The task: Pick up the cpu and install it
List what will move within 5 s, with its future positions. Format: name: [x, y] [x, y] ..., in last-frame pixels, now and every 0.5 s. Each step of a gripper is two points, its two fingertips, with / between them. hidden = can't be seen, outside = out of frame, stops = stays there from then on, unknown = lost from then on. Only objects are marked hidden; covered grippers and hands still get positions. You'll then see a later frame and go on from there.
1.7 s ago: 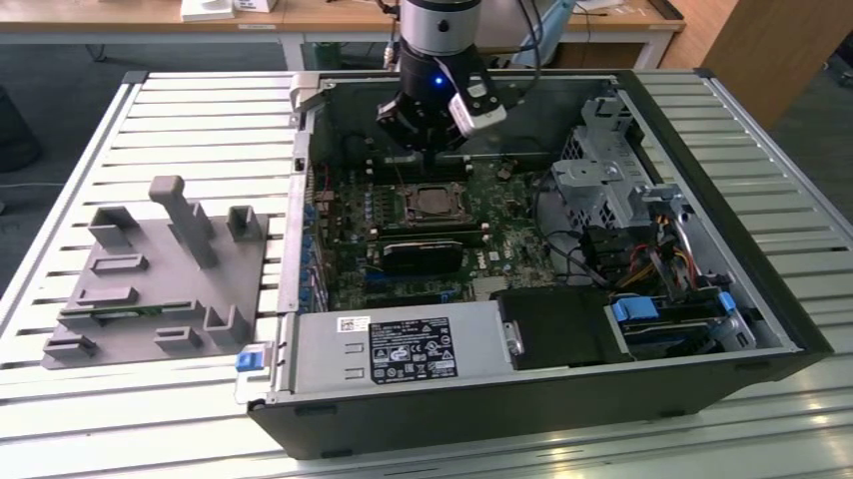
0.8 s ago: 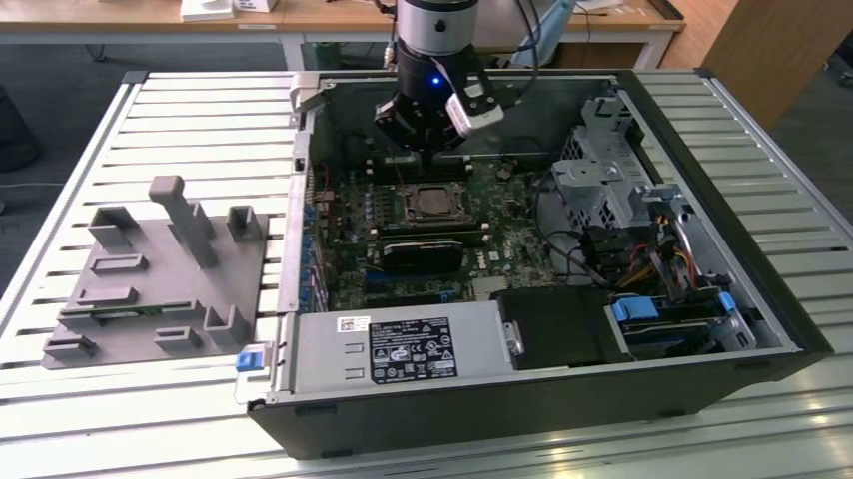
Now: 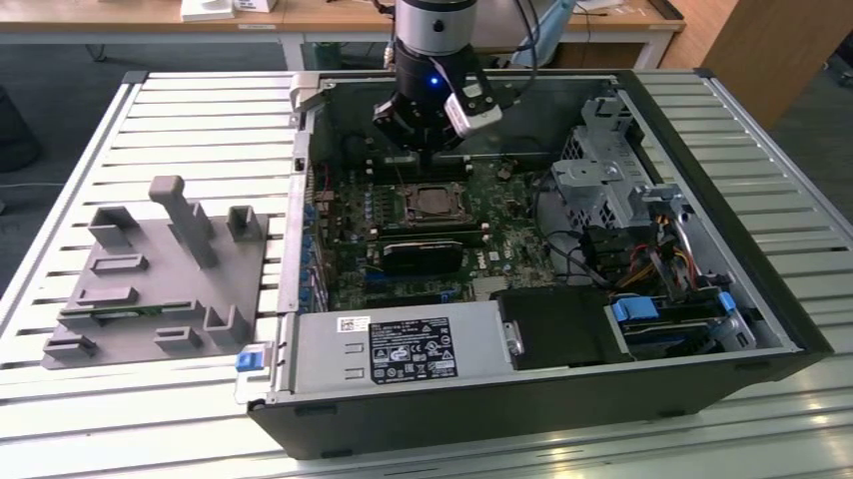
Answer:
gripper: [424, 189]/[423, 189] [422, 189]/[422, 189] [420, 189]/[420, 189] [418, 190]/[417, 190] [415, 190]/[414, 190] [410, 190]/[410, 190] [406, 191]/[405, 191] [402, 191]/[401, 191] [398, 191]/[398, 191] [394, 191]/[394, 191] [391, 192]/[390, 192]

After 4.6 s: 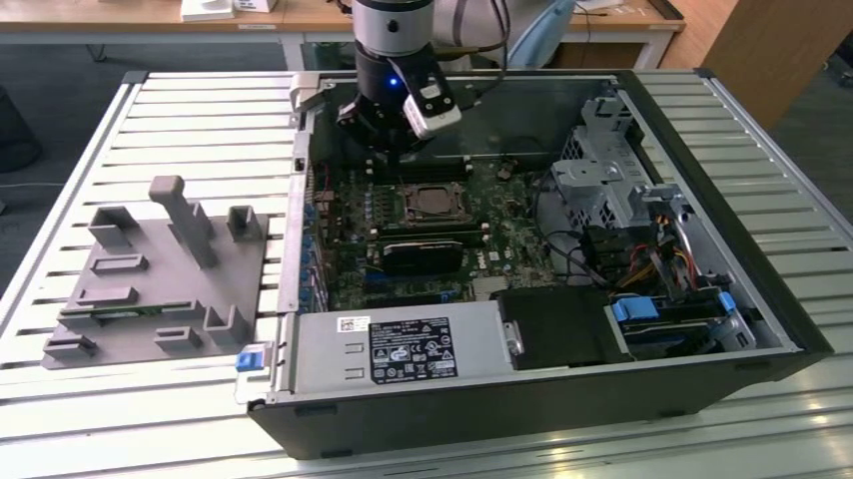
gripper: [394, 192]/[393, 192] [390, 192]/[390, 192] [384, 192]/[384, 192] [382, 191]/[381, 191] [381, 188]/[381, 188] [381, 185]/[380, 185] [381, 182]/[380, 182] [380, 180]/[380, 180] stops

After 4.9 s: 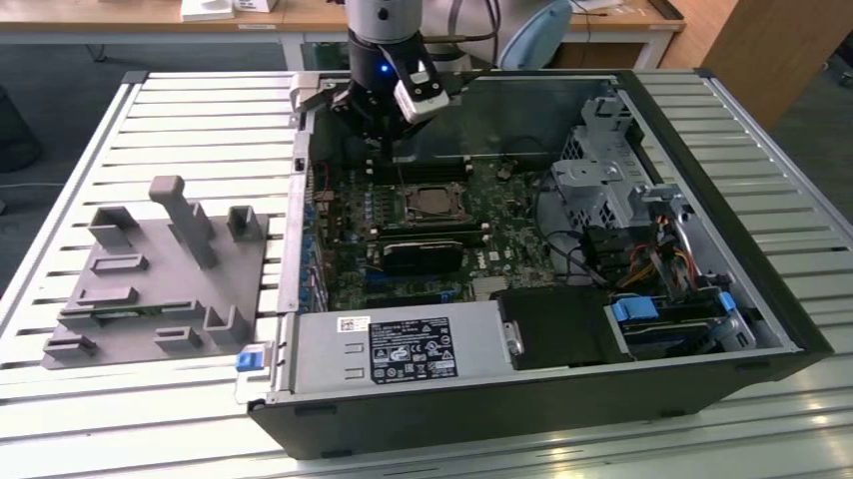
metal CPU socket lever: [400, 174] [401, 174] [401, 173] [403, 172] [404, 172] [406, 172] [412, 172] [418, 173] [423, 174] stops
gripper: [386, 177]/[385, 177] [388, 177]/[388, 177] [390, 177]/[390, 177] [392, 177]/[391, 177] [395, 177]/[394, 177] [399, 177]/[398, 177] [402, 177]/[402, 177] [406, 176]/[405, 176] stops

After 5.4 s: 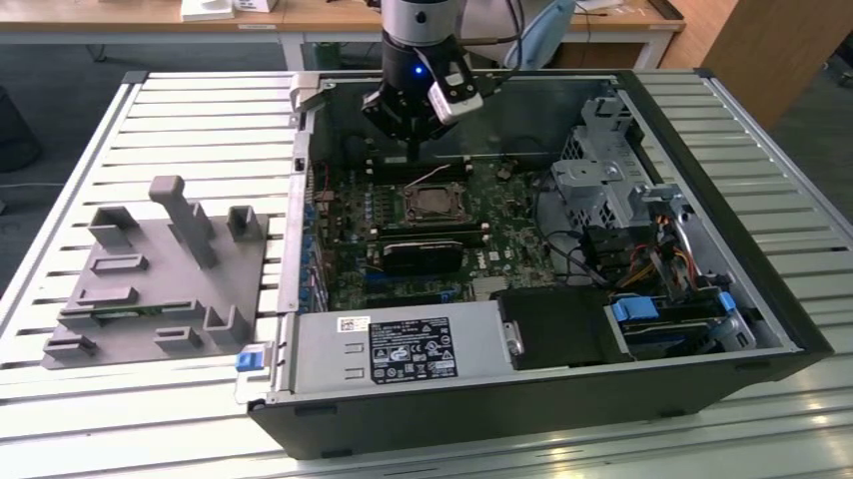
gripper: [412, 177]/[411, 177] [412, 177]/[411, 177] [411, 174]/[411, 174] [412, 176]/[412, 176] [412, 180]/[412, 180] [414, 183]/[413, 183] [417, 184]/[417, 184] [422, 184]/[422, 184] [426, 184]/[426, 184] stops

